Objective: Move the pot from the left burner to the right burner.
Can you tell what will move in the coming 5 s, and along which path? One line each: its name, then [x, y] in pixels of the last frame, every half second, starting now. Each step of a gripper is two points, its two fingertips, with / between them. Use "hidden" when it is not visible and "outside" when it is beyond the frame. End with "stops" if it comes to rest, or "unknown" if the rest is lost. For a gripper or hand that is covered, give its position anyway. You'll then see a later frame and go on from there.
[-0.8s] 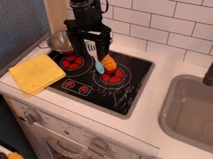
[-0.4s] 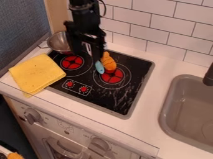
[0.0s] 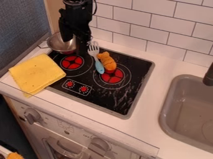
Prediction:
steel pot with two handles: [64, 42] [64, 42] [65, 42] [66, 42] [68, 39] [68, 33] [66, 31] [75, 35] [95, 46] [106, 58] [108, 68]
black robot gripper: [66, 41]/[82, 55] [69, 43]/[80, 55] [72, 46]/[79, 54] [75, 48]/[78, 53] [73, 47]/[76, 51] [72, 41]/[75, 46] [71, 40]/[74, 45] [79, 47]/[82, 52] [97, 62]/[100, 67] [107, 75]/[110, 79] [109, 83]/[112, 87]

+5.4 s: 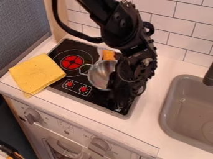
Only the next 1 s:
black robot gripper: [111, 89]/[113, 94] [107, 72]/[113, 91] [100, 49]/[107, 71]

